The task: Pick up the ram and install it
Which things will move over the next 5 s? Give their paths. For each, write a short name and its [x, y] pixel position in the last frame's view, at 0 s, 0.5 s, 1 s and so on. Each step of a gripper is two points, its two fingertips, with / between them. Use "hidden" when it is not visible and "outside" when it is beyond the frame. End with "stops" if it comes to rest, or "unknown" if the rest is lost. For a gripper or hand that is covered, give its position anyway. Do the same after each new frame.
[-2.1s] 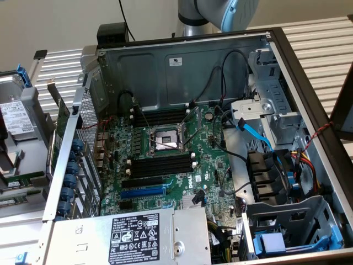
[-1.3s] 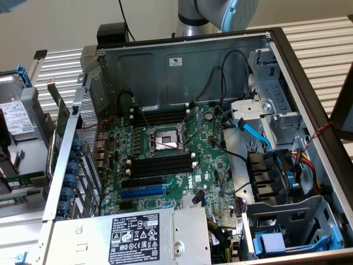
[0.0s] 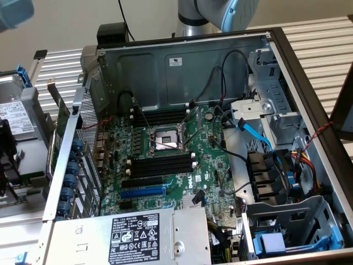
green RAM stick: [9, 199] [9, 199] [9, 199] [9, 199] [9, 199] [9, 199] [9, 199] [6, 194] [3, 188] [1, 179] [0, 167]
black two-finger gripper: [17, 200]/[20, 180] [19, 199]/[21, 184] [20, 198]/[22, 188] [21, 197]/[23, 191] [21, 197]/[22, 193] [21, 196]/[22, 194] [20, 195]/[20, 193] [17, 191]/[17, 189] [13, 185]/[13, 183] [6, 176]/[7, 174] [1, 167]/[2, 165]

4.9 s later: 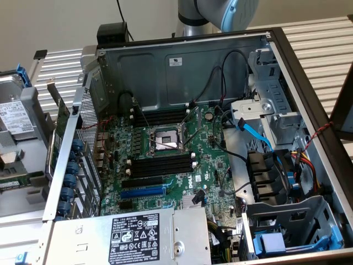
green RAM stick: [0, 169] [0, 159] [0, 148] [0, 136] [0, 123] [0, 110] [0, 98] [0, 92] [0, 92] [5, 91] [13, 89]
black two-finger gripper: [1, 167]/[2, 165] outside outside outside outside outside [1, 96]/[2, 93] [3, 91]/[4, 88] [7, 90]/[8, 87] [13, 88]/[14, 86] [23, 87]/[24, 84]

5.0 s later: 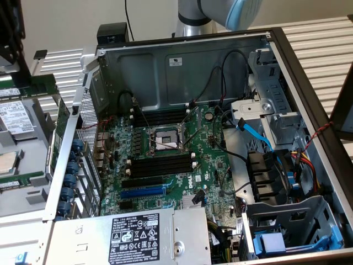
green RAM stick: [13, 89] [26, 86] [39, 83] [52, 80] [65, 77] [78, 75] [91, 72] [103, 70] [114, 68] [124, 66] [130, 66]
black two-finger gripper: [23, 87]/[24, 84] [36, 83]/[37, 81] [49, 80]/[50, 78] [62, 77]/[63, 75] [75, 75]/[76, 72] [89, 72]/[90, 69] [103, 69]/[103, 66] [114, 67]/[115, 64] [125, 65]/[125, 62] [135, 63]/[136, 60] [141, 63]/[142, 61]

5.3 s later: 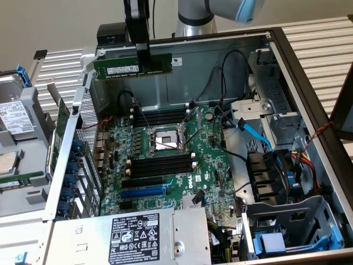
green RAM stick: [133, 67] [138, 71] [142, 75] [146, 77] [149, 80] [152, 82] [153, 84] [153, 86] [154, 90] [154, 94] [155, 98]
black two-finger gripper: [145, 64]/[145, 61] [149, 68]/[149, 65] [153, 72]/[153, 69] [156, 75]/[157, 72] [160, 77]/[160, 75] [163, 80]/[163, 77] [163, 82]/[163, 79] [163, 84]/[163, 81] [164, 88]/[164, 85] [164, 92]/[164, 89] [165, 96]/[165, 94]

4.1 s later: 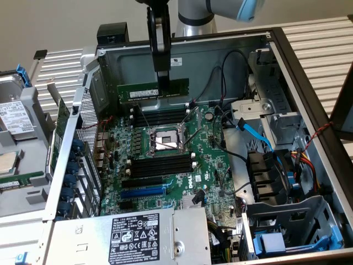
green RAM stick: [154, 91] [155, 95] [155, 99] [156, 104] [157, 108] [157, 113] [157, 118] [158, 122] [158, 123] [158, 127] [159, 131]
black two-finger gripper: [164, 88]/[164, 86] [164, 93]/[164, 90] [165, 97]/[165, 95] [166, 102]/[166, 99] [166, 106]/[166, 104] [166, 112]/[166, 109] [167, 117]/[167, 114] [167, 120]/[167, 117] [167, 122]/[167, 119] [167, 126]/[167, 123] [168, 130]/[168, 127]

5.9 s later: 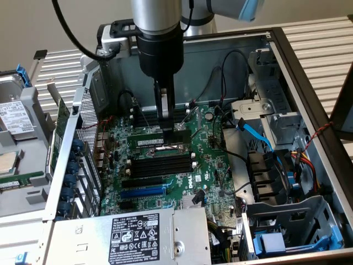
green RAM stick: [160, 139] [160, 144] [160, 147] [161, 150] [161, 152] [161, 154] stops
black two-finger gripper: [169, 138]/[169, 135] [169, 142]/[169, 140] [169, 146]/[169, 143] [169, 149]/[169, 146] [170, 151]/[170, 148] [170, 153]/[170, 150] stops

